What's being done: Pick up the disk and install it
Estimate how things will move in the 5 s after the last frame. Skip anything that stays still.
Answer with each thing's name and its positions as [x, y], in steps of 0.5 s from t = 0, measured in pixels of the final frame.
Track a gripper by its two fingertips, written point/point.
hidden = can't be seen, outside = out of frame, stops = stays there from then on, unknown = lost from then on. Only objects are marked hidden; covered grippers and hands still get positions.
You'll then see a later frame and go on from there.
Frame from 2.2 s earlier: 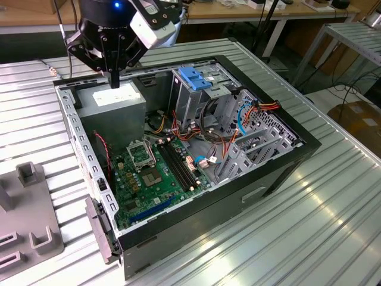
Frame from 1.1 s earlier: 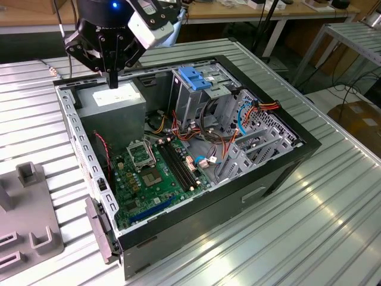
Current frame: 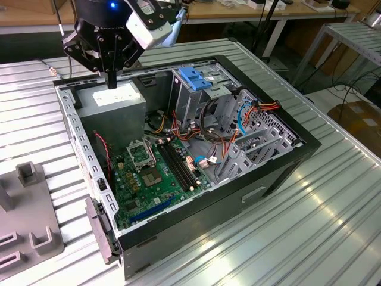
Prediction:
gripper: [115, 89]/[115, 89] [114, 89]/[114, 89] [113, 89]/[113, 89] [112, 89]/[112, 89] [111, 90]/[111, 90] [110, 90]/[109, 90] [108, 90]/[108, 90] [106, 91]/[106, 91] [105, 91]/[105, 91] [103, 91]/[103, 91] [102, 92]/[101, 92]

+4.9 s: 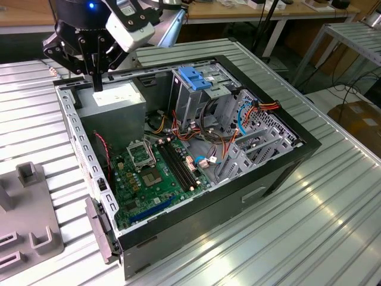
gripper: [102, 92]/[102, 92] [100, 92]/[100, 92] [97, 93]/[97, 93] [87, 94]/[87, 94] [75, 96]/[75, 96] [63, 98]/[63, 98] [43, 101]/[42, 101] [24, 105]/[24, 105] [6, 108]/[6, 108] outside outside

